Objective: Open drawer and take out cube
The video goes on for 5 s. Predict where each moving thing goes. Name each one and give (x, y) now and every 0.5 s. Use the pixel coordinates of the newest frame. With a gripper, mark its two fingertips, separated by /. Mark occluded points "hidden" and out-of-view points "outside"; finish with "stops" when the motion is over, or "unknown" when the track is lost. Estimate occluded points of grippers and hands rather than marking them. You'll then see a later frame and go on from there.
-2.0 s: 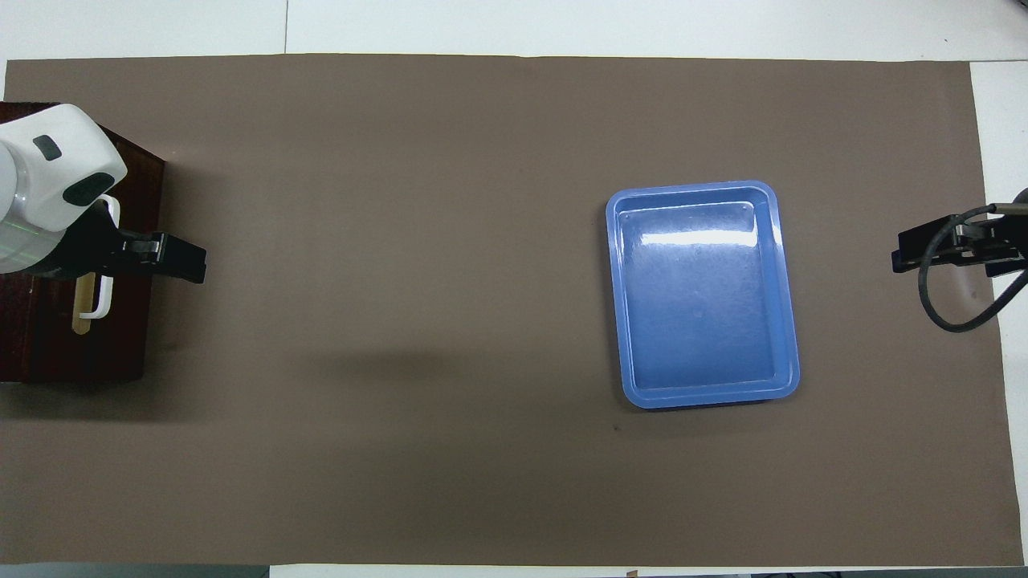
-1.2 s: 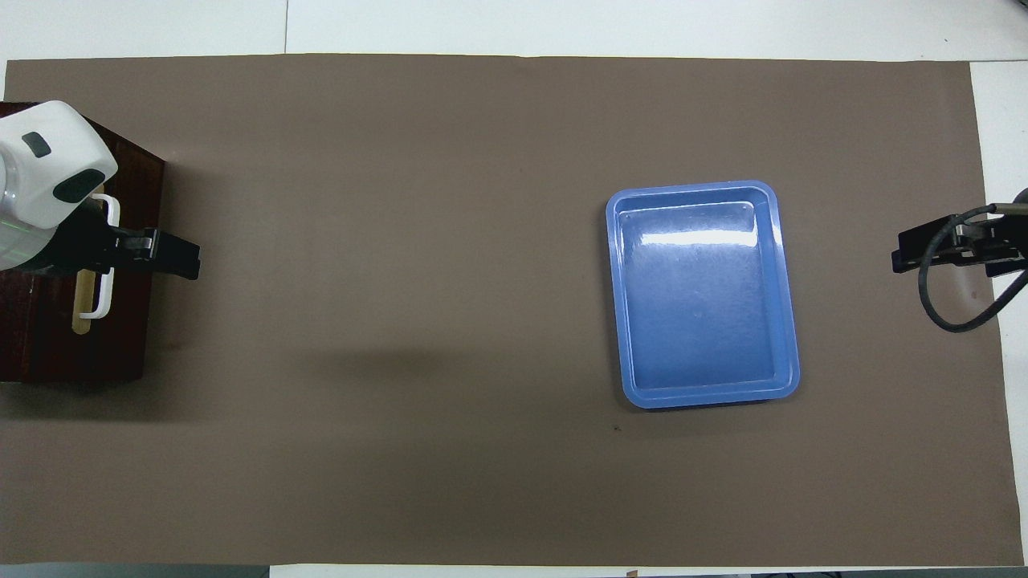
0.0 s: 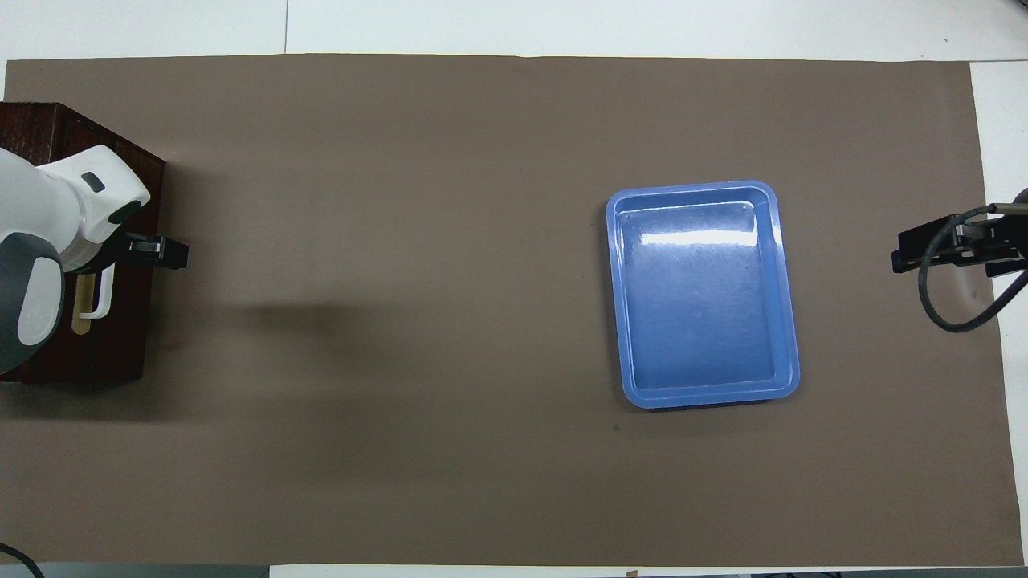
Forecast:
dark wooden drawer with white handle: (75, 247) (75, 247) (84, 247) (94, 247) (108, 249) stops
robot's left gripper: (172, 259)/(97, 253) (172, 258)/(101, 253) (179, 264)/(110, 259) (227, 266)/(160, 256) (250, 273)/(184, 260) (249, 274)/(181, 260) (237, 252)/(160, 245) (154, 224)/(80, 260) (90, 200)/(45, 264) (77, 214)/(52, 283) (89, 223)/(72, 289)

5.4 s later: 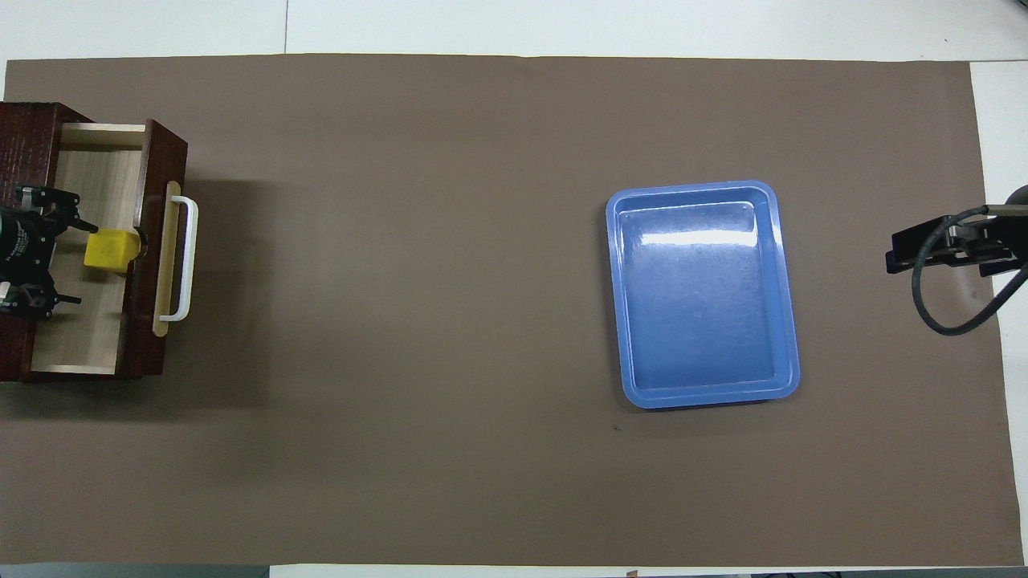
yellow cube: (112, 250) (115, 246) (116, 246) (116, 246) (115, 245) (111, 243) (103, 230) (160, 208) (355, 244) (426, 258) (434, 263)
robot's left gripper: (85, 229)/(70, 295) (88, 227)/(74, 293) (93, 219)/(85, 286) (104, 217)/(101, 281) (100, 219)/(97, 281) (103, 231)/(101, 269) (64, 210)/(62, 250) (138, 182)/(130, 228) (334, 219)/(330, 263) (410, 239)/(412, 280) (413, 244)/(416, 285)
robot's right gripper: (981, 265)/(893, 262) (981, 265)/(893, 262) (981, 265)/(893, 262) (980, 267)/(892, 264) (980, 267)/(892, 264) (980, 267)/(892, 264) (980, 267)/(892, 264) (980, 268)/(892, 265) (895, 315)/(824, 285) (757, 315)/(724, 249) (637, 308)/(622, 242)

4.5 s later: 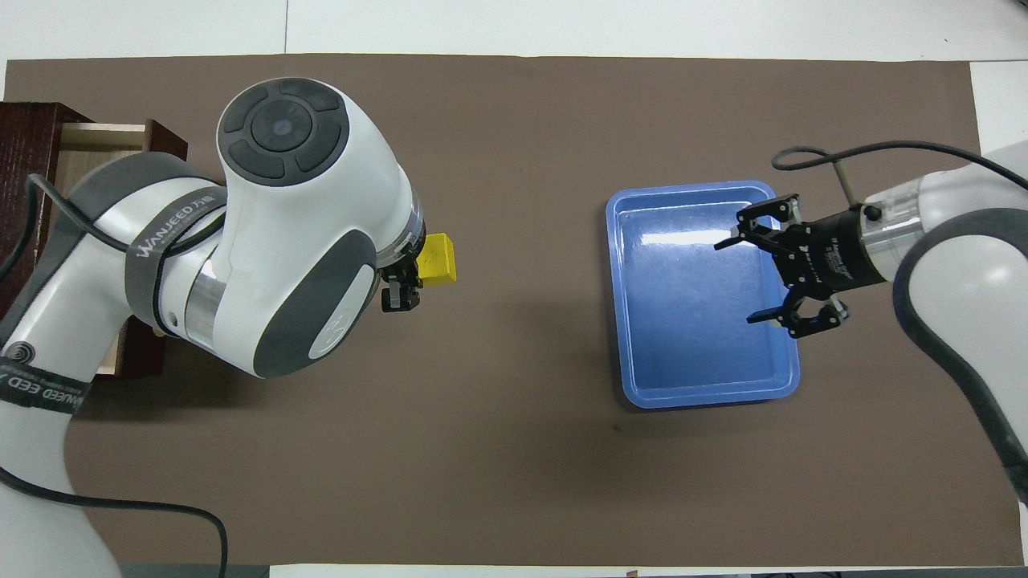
yellow cube: (431, 258) (433, 263) (429, 265) (429, 267) (429, 267) (431, 267) (433, 268) (437, 273) (440, 272) (453, 267) (487, 244)
robot's left gripper: (411, 239)/(413, 281) (413, 244)/(416, 285) (408, 246)/(412, 286) (408, 248)/(412, 288) (409, 248)/(413, 287) (410, 248)/(415, 288) (412, 250)/(416, 289) (416, 256)/(420, 295) (413, 251)/(418, 295) (365, 217)/(373, 286) (275, 217)/(268, 282)
robot's right gripper: (747, 313)/(716, 247) (633, 309)/(619, 243) (554, 286)/(546, 224) (488, 284)/(482, 220) (462, 293)/(454, 228) (454, 305)/(443, 239) (447, 313)/(432, 248) (445, 294)/(437, 254) (445, 293)/(437, 253) (461, 286)/(453, 247) (495, 263)/(487, 223)

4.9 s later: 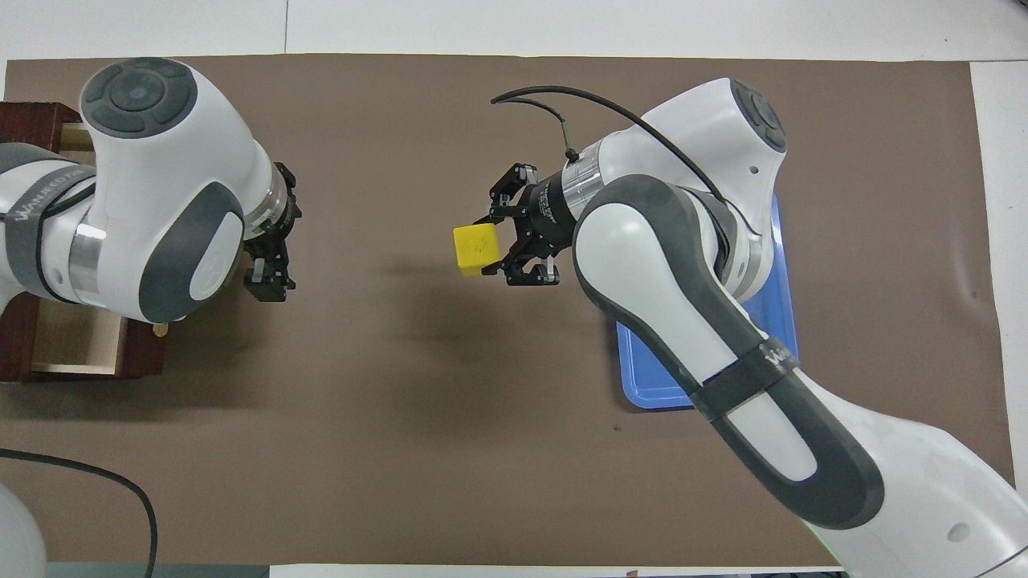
dark wooden drawer with white handle: (109, 249) (109, 249) (109, 249) (94, 247) (75, 247) stops
yellow cube: (477, 249) (552, 210) (623, 186) (690, 180) (700, 199) (718, 218) (721, 232) (716, 264) (714, 283) (713, 295) (712, 295)
robot's left gripper: (288, 216)/(283, 282) (213, 211)/(197, 275) (178, 207)/(157, 270) (131, 203)/(106, 265) (89, 200)/(61, 262) (112, 167)/(84, 234) (215, 185)/(161, 245) (263, 251)/(181, 273) (273, 276)/(191, 270) (272, 283)/(191, 276) (265, 280)/(183, 274)
robot's right gripper: (487, 268)/(480, 228) (561, 231)/(554, 190) (631, 206)/(625, 166) (695, 198)/(691, 161) (705, 217)/(701, 183) (724, 236)/(719, 203) (726, 246)/(720, 213) (722, 283)/(713, 251) (724, 312)/(713, 279) stops

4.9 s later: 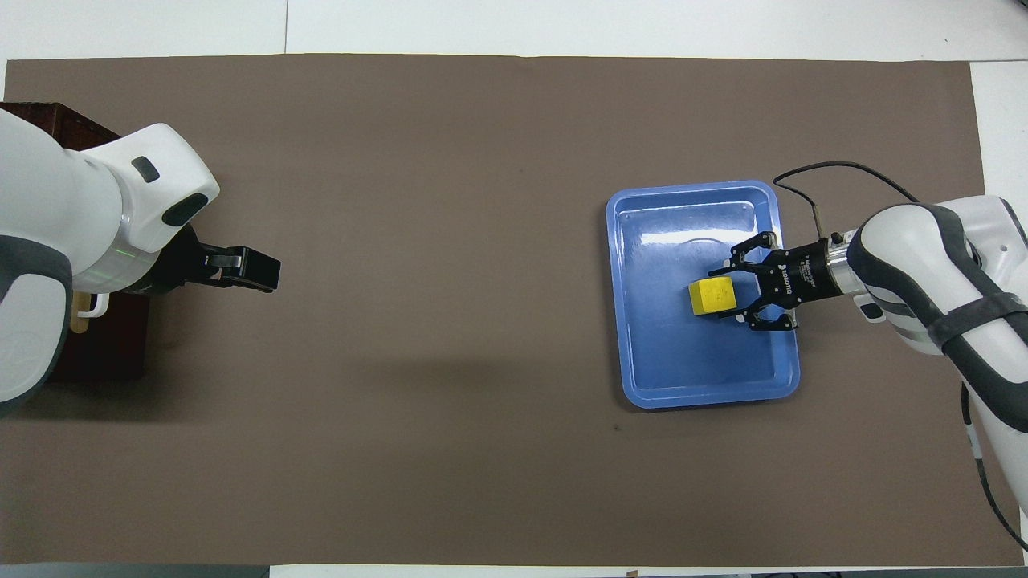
robot's right gripper: (718, 312)/(709, 277) (728, 315)/(715, 259) (748, 296)/(731, 236) (772, 284)/(748, 222) (786, 271)/(761, 207) (810, 264)/(780, 200) (856, 264)/(805, 210) (926, 267)/(851, 239) outside/(932, 309) (1012, 320)/(911, 330) (982, 280)/(892, 281)

